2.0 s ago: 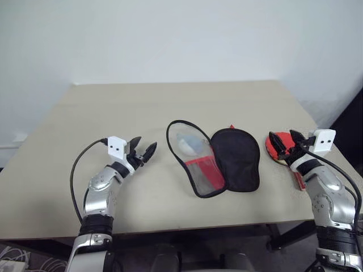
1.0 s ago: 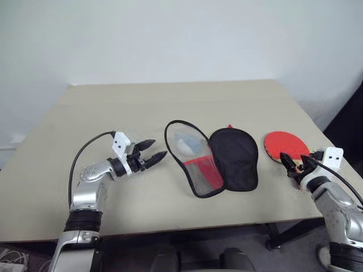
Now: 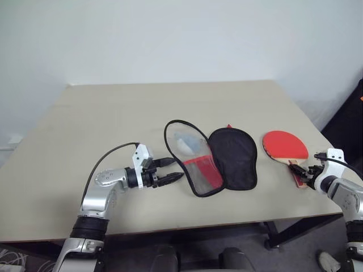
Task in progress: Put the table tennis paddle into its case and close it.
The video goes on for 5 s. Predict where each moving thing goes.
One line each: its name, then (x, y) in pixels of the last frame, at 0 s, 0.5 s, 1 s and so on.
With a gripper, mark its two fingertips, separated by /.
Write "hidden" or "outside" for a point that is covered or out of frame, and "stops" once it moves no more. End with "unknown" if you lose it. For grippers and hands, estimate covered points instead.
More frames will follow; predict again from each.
red table tennis paddle: (287, 152) (283, 150) (278, 147) (263, 138) (239, 135) (239, 143) (237, 146) (236, 149) (237, 150) (239, 150) (240, 150)
red and black paddle case: (212, 159) (209, 158) (206, 158) (209, 159) (211, 159) (210, 159) (211, 159) (212, 158) (216, 156) (227, 153) (235, 151)
left gripper: (176, 160)/(184, 173) (174, 160)/(183, 174) (174, 163)/(184, 176) (179, 162)/(189, 175) (182, 162)/(192, 175) (182, 164)/(192, 176) (181, 164)/(192, 177) (172, 159)/(181, 172) (170, 151)/(177, 163) (196, 150)/(204, 162) (214, 152)/(223, 163)
right gripper: (289, 165)/(307, 169) (283, 167)/(298, 168) (281, 164)/(292, 164) (264, 157)/(273, 157) (241, 156)/(249, 156) (241, 163)/(250, 164) (237, 164)/(249, 164) (236, 159)/(253, 157) (248, 149)/(268, 148) (264, 140)/(284, 144) (279, 134)/(300, 143)

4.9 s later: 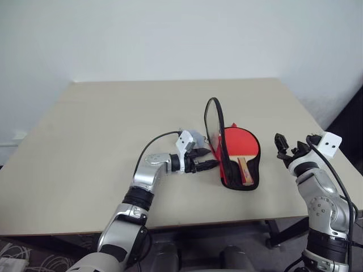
red table tennis paddle: (240, 150) (240, 150) (239, 149) (243, 150) (243, 151) (237, 155) (232, 168) (230, 180) (228, 179) stops
red and black paddle case: (234, 151) (239, 153) (237, 156) (242, 157) (243, 157) (236, 162) (231, 177) (229, 191) (226, 190) stops
blue and white plush keychain: (192, 141) (192, 141) (191, 141) (195, 141) (195, 141) (190, 142) (186, 147) (184, 152) stops
left gripper: (211, 150)/(220, 162) (226, 162)/(236, 168) (225, 169)/(230, 172) (235, 170)/(241, 173) (235, 172)/(241, 174) (224, 180)/(230, 182) (216, 196)/(222, 200) (210, 210)/(216, 214) (198, 198)/(203, 208) (192, 178)/(198, 193) (213, 175)/(220, 194)
right gripper: (277, 133)/(298, 142) (288, 135)/(308, 147) (291, 138)/(311, 151) (295, 141)/(316, 153) (297, 141)/(318, 154) (297, 142)/(318, 155) (294, 146)/(315, 158) (291, 150)/(312, 161) (288, 149)/(309, 160) (279, 147)/(301, 156) (276, 140)/(297, 148)

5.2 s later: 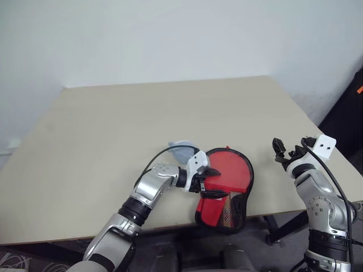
red table tennis paddle: (226, 179) (226, 179) (226, 179) (226, 179) (226, 179) (226, 179) (226, 179) (232, 181) (240, 183) stops
red and black paddle case: (225, 189) (225, 189) (225, 189) (225, 189) (224, 189) (224, 189) (224, 189) (230, 191) (237, 193) (237, 194) (236, 196)
blue and white plush keychain: (184, 152) (184, 152) (184, 152) (184, 152) (185, 150) (197, 138) (231, 135) (265, 142) (289, 160) (289, 179) (281, 195)
right gripper: (275, 138)/(296, 146) (258, 125)/(279, 129) (207, 121)/(223, 117) (184, 148)/(197, 142) (183, 150)/(193, 146) (197, 138)/(204, 135) (228, 136)/(236, 133) (261, 144)/(270, 141) (285, 165)/(295, 162) (285, 185)/(295, 182) (279, 198)/(290, 198)

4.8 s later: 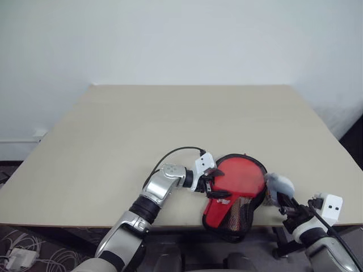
blue and white plush keychain: (280, 189) (282, 203) (277, 218) (280, 208) (282, 198) (285, 195) (287, 196) (289, 197) (275, 213) (269, 239) (276, 249)
right gripper: (277, 193)/(288, 193) (281, 206)/(292, 206) (275, 224)/(289, 226) (278, 214)/(294, 218) (281, 204)/(299, 209) (284, 196)/(303, 203) (284, 194)/(299, 198) (283, 192)/(296, 194) (269, 207)/(281, 210) (262, 233)/(275, 236) (270, 245)/(283, 246)

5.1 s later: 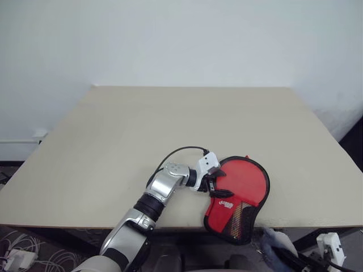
red table tennis paddle: (242, 188) (241, 186) (240, 184) (237, 183) (235, 184) (233, 182) (234, 177) (261, 145) (261, 152) stops
red and black paddle case: (238, 198) (239, 196) (238, 194) (235, 193) (234, 195) (231, 194) (233, 186) (258, 151) (259, 156) stops
blue and white plush keychain: (278, 250) (287, 239) (279, 244) (271, 237) (260, 240) (225, 240) (228, 235) (256, 207) (254, 205) stops
left gripper: (226, 175)/(234, 194) (226, 173)/(234, 192) (225, 172)/(233, 189) (222, 169)/(230, 185) (219, 167)/(228, 184) (214, 167)/(224, 182) (210, 165)/(221, 177) (209, 171)/(218, 184) (210, 173)/(218, 186) (207, 172)/(215, 186) (203, 168)/(211, 183)
right gripper: (272, 247)/(285, 248) (283, 238)/(300, 235) (285, 220)/(300, 214) (268, 166)/(289, 168) (250, 164)/(268, 165) (254, 168)/(260, 168) (253, 155)/(259, 154) (287, 130)/(293, 127) (287, 143)/(292, 141) (285, 144)/(296, 144) (284, 131)/(304, 134)

